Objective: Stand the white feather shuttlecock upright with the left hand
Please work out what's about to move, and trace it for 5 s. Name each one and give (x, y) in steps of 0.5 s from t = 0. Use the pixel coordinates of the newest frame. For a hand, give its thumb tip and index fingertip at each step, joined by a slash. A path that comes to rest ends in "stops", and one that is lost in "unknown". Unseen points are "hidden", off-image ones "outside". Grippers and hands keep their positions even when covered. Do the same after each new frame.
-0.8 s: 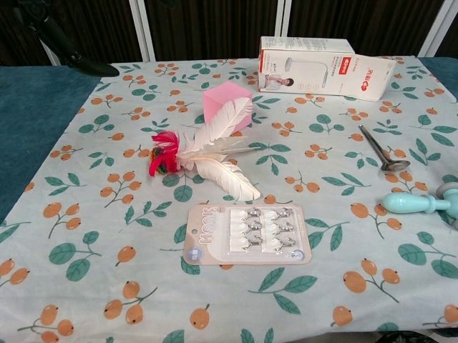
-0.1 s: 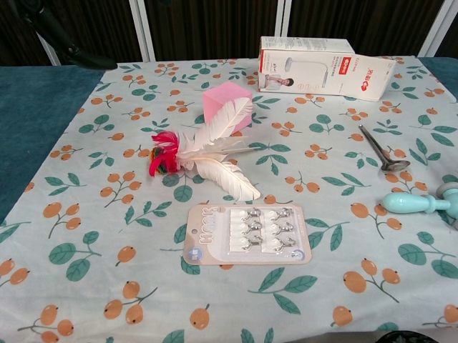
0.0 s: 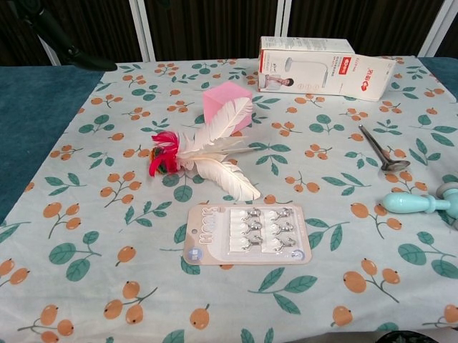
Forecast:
white feather shuttlecock: (203, 150) (203, 150) (203, 150) (203, 150) (203, 150) (203, 150) (203, 149) (202, 147) (196, 140) (173, 128) (148, 122)
left robot hand: (114, 68)/(166, 6) (119, 94)/(162, 38) (142, 132)/(178, 85) (174, 149)/(201, 111) (208, 152)/(227, 124) (224, 145)/(235, 127) (223, 137)/(229, 126) (219, 130)/(224, 123) (201, 111)/(206, 103) (147, 91)/(154, 81) (104, 92)/(115, 82)

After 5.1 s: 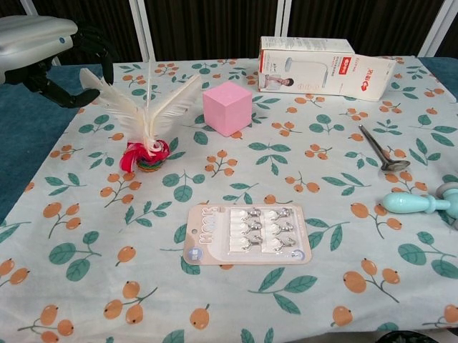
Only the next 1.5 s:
white feather shuttlecock: (144, 121) (132, 118) stops
left robot hand: (97, 93)/(109, 83) (74, 85)/(101, 25) outside outside

